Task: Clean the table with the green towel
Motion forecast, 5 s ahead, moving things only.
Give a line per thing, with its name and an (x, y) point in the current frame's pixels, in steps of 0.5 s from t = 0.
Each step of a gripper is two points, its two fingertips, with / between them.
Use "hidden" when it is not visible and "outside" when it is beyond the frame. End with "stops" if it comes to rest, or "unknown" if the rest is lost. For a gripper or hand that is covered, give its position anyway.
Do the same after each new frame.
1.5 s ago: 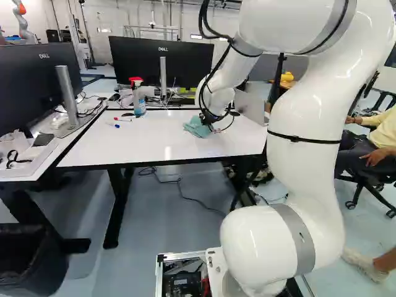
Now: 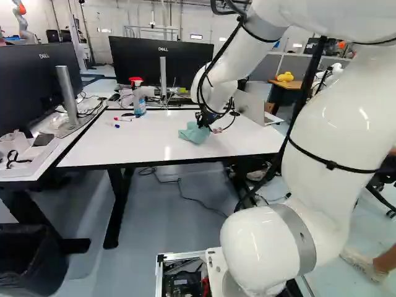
green towel: (195, 132) (199, 131) (204, 129) (209, 127) (209, 127) (209, 127) (209, 127) (211, 128) (214, 128) (210, 128) (209, 126)
robot's right gripper: (200, 128)/(202, 128) (203, 127)/(205, 127) (210, 124)/(212, 124) (215, 124)/(217, 124) (215, 126)/(217, 126) (215, 126)/(217, 126) (215, 126)/(217, 126) (218, 125)/(220, 125) (222, 128)/(224, 128) (215, 128)/(217, 128) (213, 125)/(214, 125)

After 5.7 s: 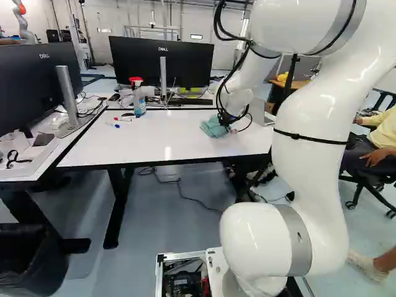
green towel: (214, 127) (213, 128) (211, 128) (209, 127) (206, 127) (203, 127) (197, 127) (191, 126) (185, 125) (177, 126) (169, 127)
robot's right gripper: (222, 126)/(223, 126) (218, 128)/(220, 128) (215, 126)/(217, 127) (214, 123)/(216, 123) (207, 121)/(209, 121) (205, 121)/(207, 121) (202, 120)/(204, 120) (194, 118)/(195, 118) (185, 117)/(187, 117) (176, 119)/(178, 119) (167, 121)/(169, 121)

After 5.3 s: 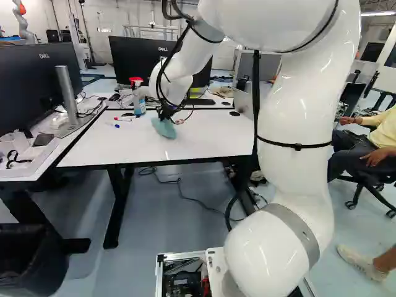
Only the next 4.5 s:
robot's right gripper: (162, 121)/(164, 121) (157, 121)/(159, 121) (149, 122)/(167, 119) (147, 121)/(170, 118) (150, 121)/(174, 118) (159, 121)/(182, 118) (170, 123)/(194, 120) (184, 126)/(209, 125) (195, 131)/(220, 130) (201, 134)/(227, 134)

